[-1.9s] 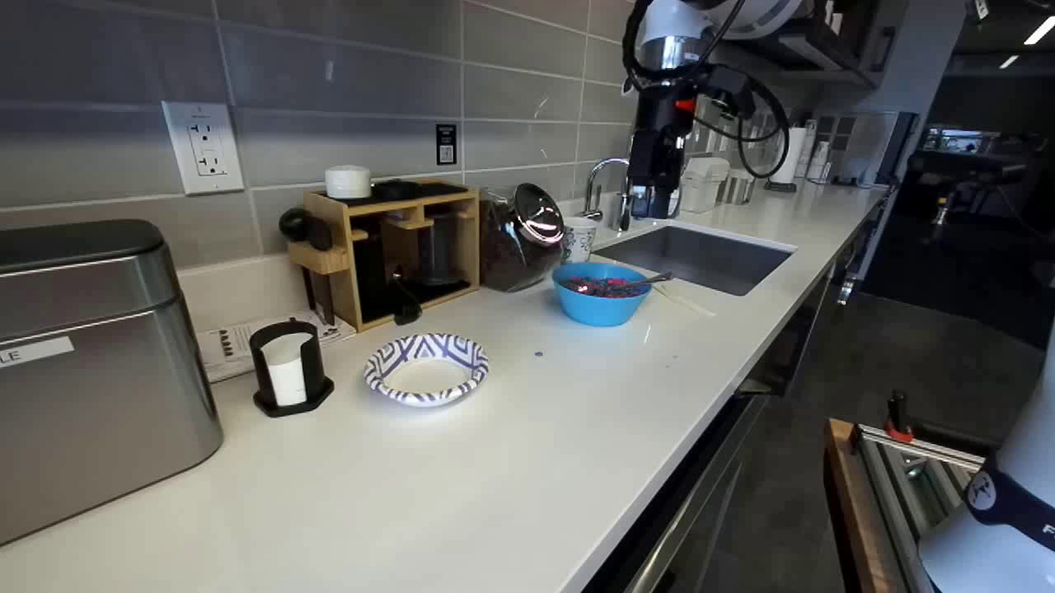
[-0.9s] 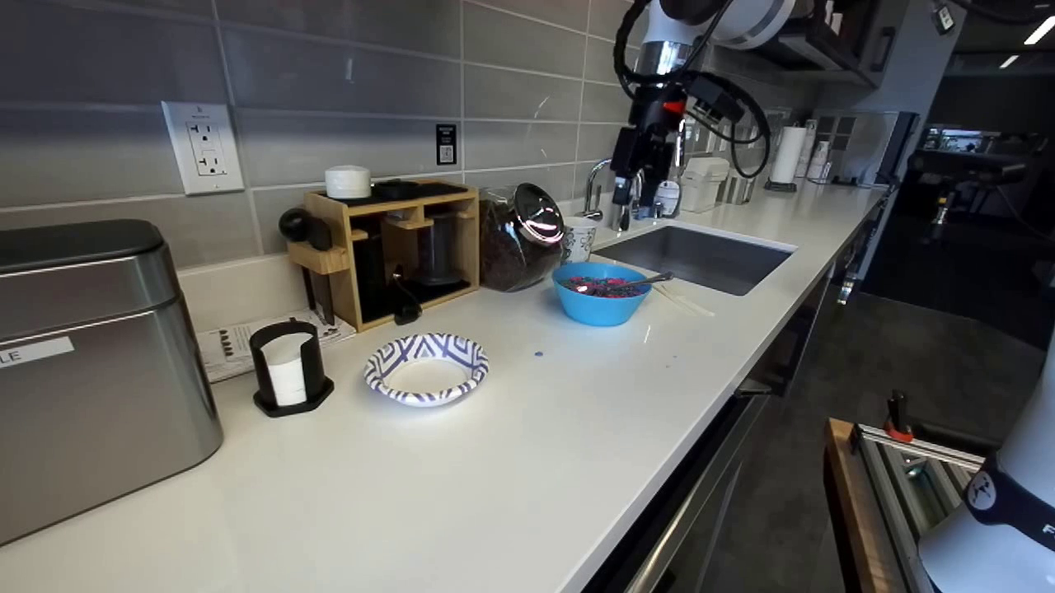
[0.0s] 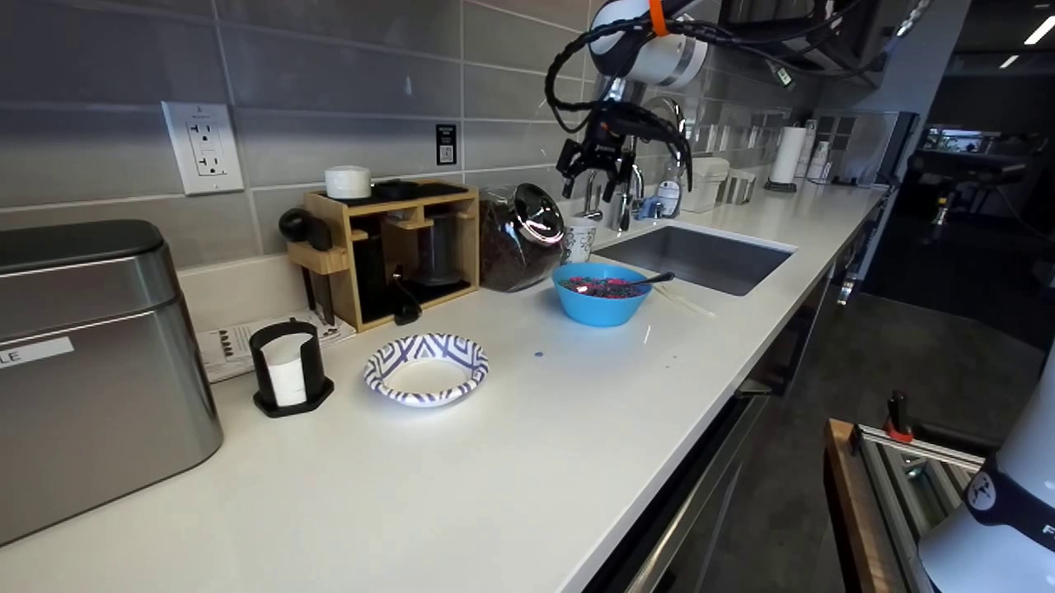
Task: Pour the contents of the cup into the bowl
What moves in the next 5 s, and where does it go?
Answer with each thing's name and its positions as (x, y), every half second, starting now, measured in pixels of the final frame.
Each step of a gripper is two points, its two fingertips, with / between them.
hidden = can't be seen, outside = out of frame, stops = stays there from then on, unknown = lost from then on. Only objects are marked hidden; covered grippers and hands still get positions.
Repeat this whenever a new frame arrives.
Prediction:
patterned paper cup: (577, 244) (577, 244) (577, 244) (577, 244) (577, 244) (579, 237) (597, 213) (643, 189) (674, 186) (685, 185) (662, 189)
gripper: (606, 201)/(569, 198) (594, 201)/(553, 196) (594, 205)/(554, 199) (585, 220)/(547, 213) (570, 232)/(555, 229) (567, 224)/(566, 224) (586, 193)/(586, 193) (633, 168)/(633, 168) (673, 166)/(673, 166) (679, 164)/(679, 164) (657, 168)/(657, 168)

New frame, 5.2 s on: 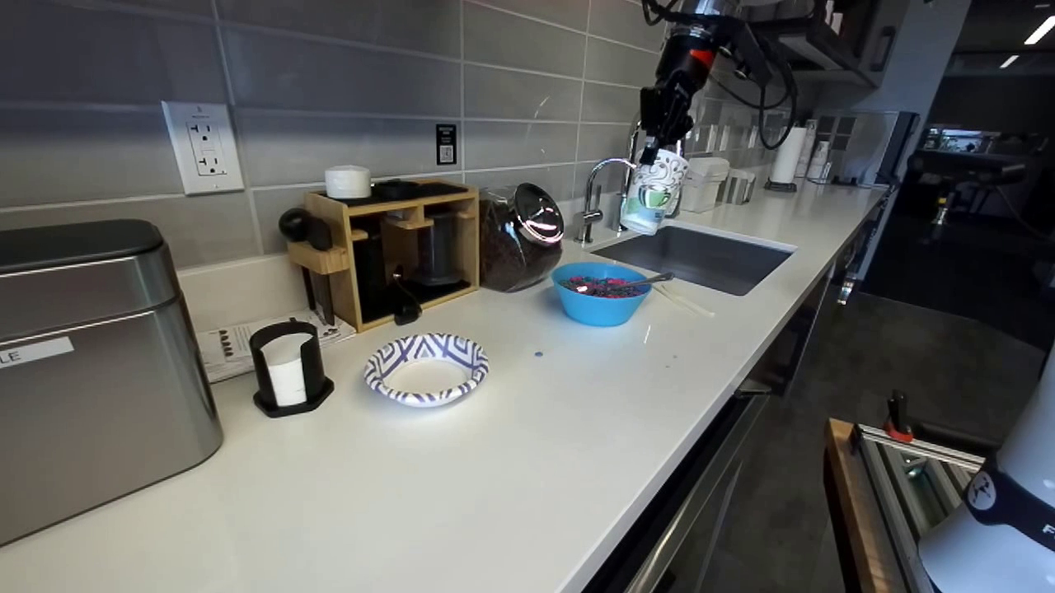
patterned paper cup: (651, 191) (632, 190) (612, 206) (607, 217) (602, 219) (595, 218) (588, 214) (579, 204) (577, 194) stops
gripper: (649, 167)/(649, 167) (632, 163)/(632, 163) (613, 178)/(613, 178) (611, 191)/(611, 191) (609, 193)/(609, 193) (602, 199)/(602, 199) (600, 187)/(600, 187) (590, 181)/(590, 181) stops

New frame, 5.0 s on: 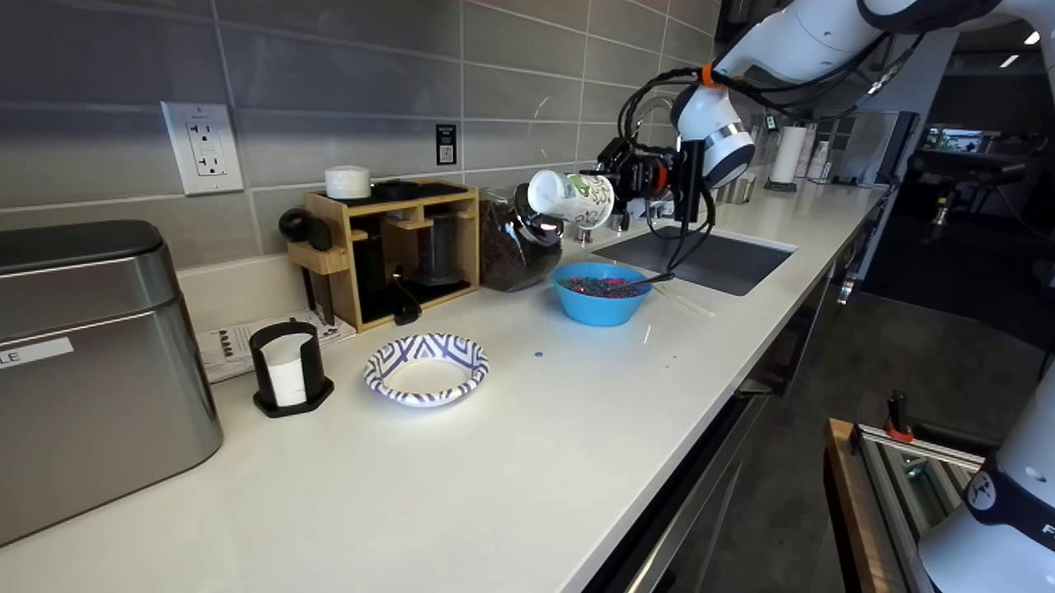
patterned paper cup: (572, 198) (572, 198) (572, 199) (572, 196) (578, 189) (598, 163) (621, 167) (625, 189) (619, 206) (612, 211) (588, 212)
gripper: (585, 180)/(585, 180) (585, 181)/(585, 181) (586, 183)/(586, 183) (586, 181)/(586, 181) (588, 177)/(588, 177) (608, 144)/(608, 144) (633, 132)/(633, 132) (634, 164)/(634, 164) (618, 186)/(618, 186) (620, 186)/(620, 186) (588, 182)/(588, 182)

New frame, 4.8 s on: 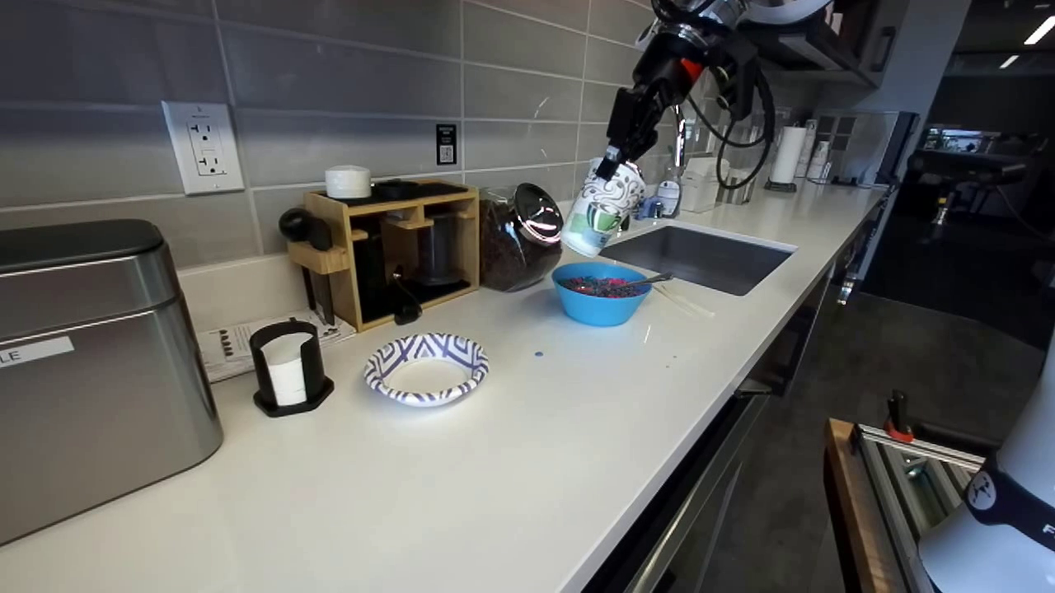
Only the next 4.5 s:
patterned paper cup: (603, 208) (565, 219) (539, 247) (505, 266) (455, 313) (455, 315) (463, 309) (462, 306) (452, 305) (442, 304)
blue-and-white patterned paper bowl: (427, 371) (427, 371) (427, 371) (427, 371) (391, 394) (385, 400) stops
gripper: (603, 181)/(603, 181) (571, 195)/(571, 195) (548, 227)/(548, 227) (514, 252)/(514, 252) (462, 314)/(462, 314) (449, 320)/(449, 320) (432, 313)/(438, 333) (487, 194)/(495, 224) (493, 177)/(501, 201) (493, 177)/(501, 201)

